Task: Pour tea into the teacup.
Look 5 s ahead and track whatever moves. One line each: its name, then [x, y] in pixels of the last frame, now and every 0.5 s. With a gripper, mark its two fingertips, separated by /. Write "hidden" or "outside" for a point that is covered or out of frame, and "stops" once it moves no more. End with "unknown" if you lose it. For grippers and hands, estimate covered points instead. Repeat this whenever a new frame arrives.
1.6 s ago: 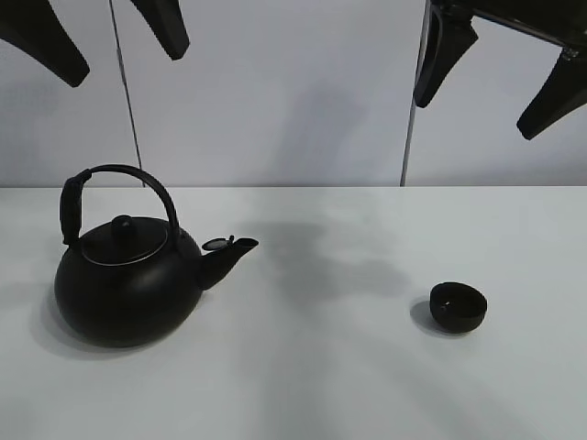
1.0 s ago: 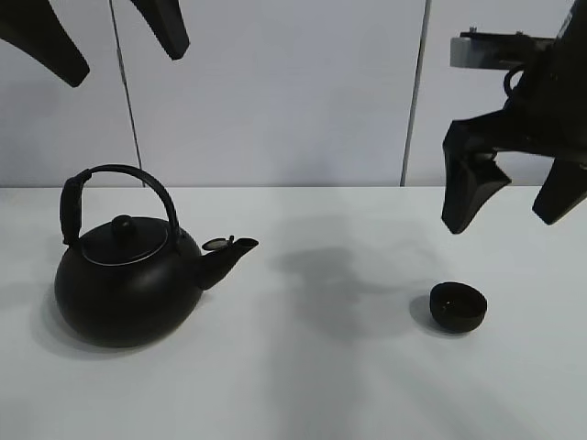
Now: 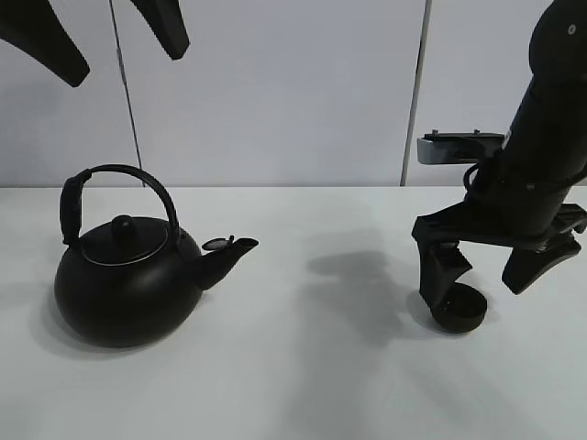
small black teacup: [458, 307] [455, 294] [452, 280] [419, 271] [357, 274] [349, 286] [345, 292] [341, 298] [338, 302] stops
right gripper: [430, 305]/[513, 291] [429, 297]/[501, 287] [427, 289]/[489, 282] [396, 285]/[451, 277] [335, 293]/[389, 278] [327, 305]/[382, 290] [321, 314]/[382, 297] [316, 322]/[382, 304] [333, 287]/[410, 276] [396, 171]/[495, 180] [443, 127]/[537, 140]

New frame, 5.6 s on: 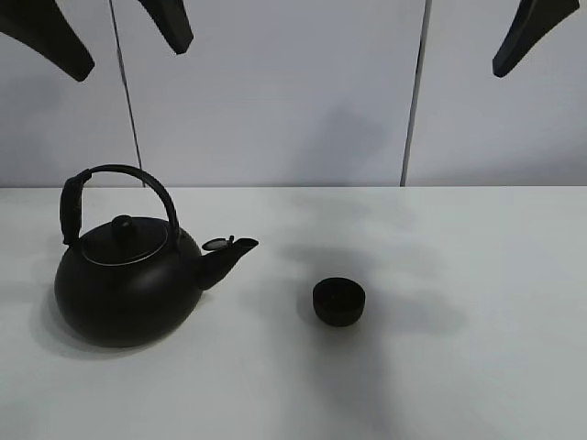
left gripper: [85, 76]/[184, 49] [86, 73]/[182, 51] [86, 71]/[180, 53] [86, 68]/[177, 55] [88, 66]/[98, 56] [98, 110]/[79, 101] [109, 169]/[80, 159] [116, 200]/[85, 190] [109, 210]/[95, 194] [101, 230]/[102, 203] [113, 234]/[110, 203]
right gripper: [498, 74]/[585, 92] [469, 86]/[563, 116] [440, 97]/[538, 140] [410, 109]/[514, 164] [406, 78]/[502, 133] [406, 62]/[499, 117] [406, 52]/[498, 107] [406, 46]/[497, 101] stops

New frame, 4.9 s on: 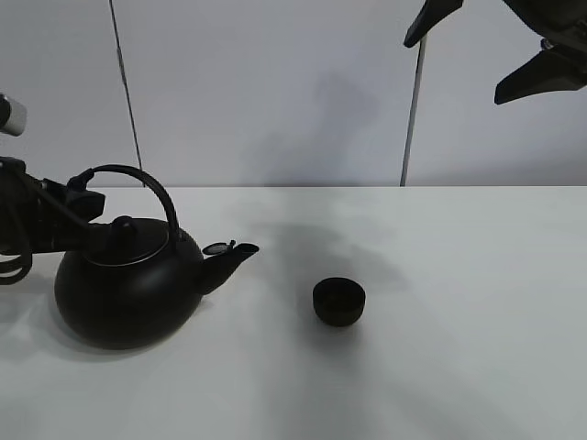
black teapot: [143, 268] [170, 254] [185, 232] [212, 222] [224, 229] [230, 231] [231, 232] [233, 231] [235, 229] [239, 227] [242, 224]
left gripper: [108, 236]/[103, 205] [137, 219]/[138, 187] [160, 193]/[158, 166] [193, 184]/[187, 158] [208, 190]/[203, 164] [217, 192]/[213, 163] [222, 195]/[219, 163] [224, 194]/[222, 161] [227, 193]/[226, 158] [230, 193]/[231, 156] [233, 193]/[236, 154]

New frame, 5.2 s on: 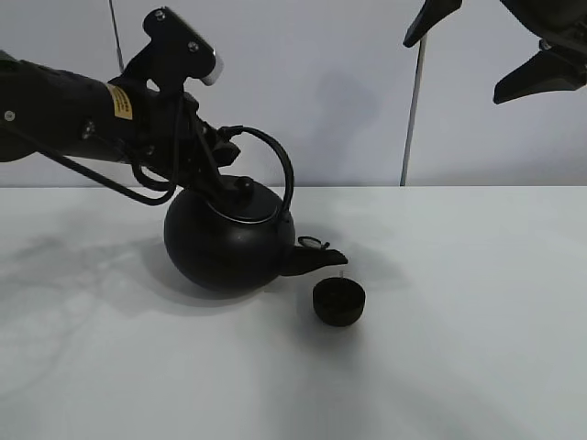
black teapot: [243, 224] [244, 223] [245, 222] [216, 214] [168, 220] [133, 254] [123, 270] [120, 275] [117, 278] [114, 281] [111, 284]
left gripper: [234, 193]/[238, 153] [237, 191]/[235, 153] [240, 189]/[233, 154] [208, 181]/[189, 149] [149, 188]/[124, 157] [117, 223]/[86, 188] [103, 240]/[75, 204] [105, 233]/[87, 199] [104, 221]/[93, 191] [85, 201]/[73, 183] [67, 182]/[54, 175]

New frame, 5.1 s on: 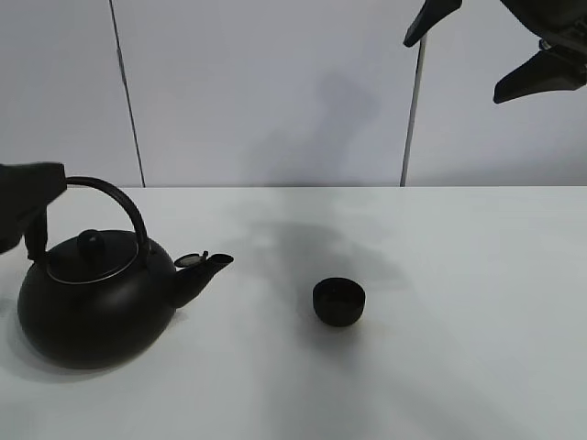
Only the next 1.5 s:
left gripper: [64, 179]/[50, 174] [80, 145]/[103, 135] [96, 111]/[155, 96] [112, 77]/[207, 57]
right gripper: [406, 46]/[496, 101] [402, 49]/[492, 107] [398, 52]/[487, 113] [394, 55]/[483, 120]

